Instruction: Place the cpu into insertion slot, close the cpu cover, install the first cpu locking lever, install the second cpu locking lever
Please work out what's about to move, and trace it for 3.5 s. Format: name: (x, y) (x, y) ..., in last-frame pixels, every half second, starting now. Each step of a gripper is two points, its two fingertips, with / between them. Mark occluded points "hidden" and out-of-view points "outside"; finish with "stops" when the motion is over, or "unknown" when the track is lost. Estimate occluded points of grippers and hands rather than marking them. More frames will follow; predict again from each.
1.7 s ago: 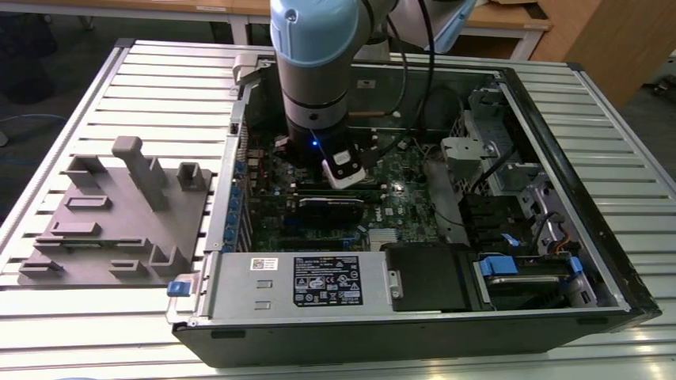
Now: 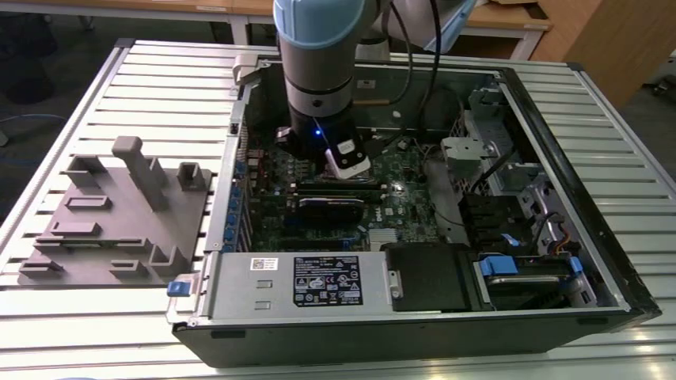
silver CPU chip: hidden (332, 171) (336, 169) (339, 166) (342, 164) stops
gripper: (323, 199)/(323, 199) (330, 198)/(330, 198) (338, 197)/(337, 197) (338, 192)/(338, 192) (342, 192)/(342, 192) stops

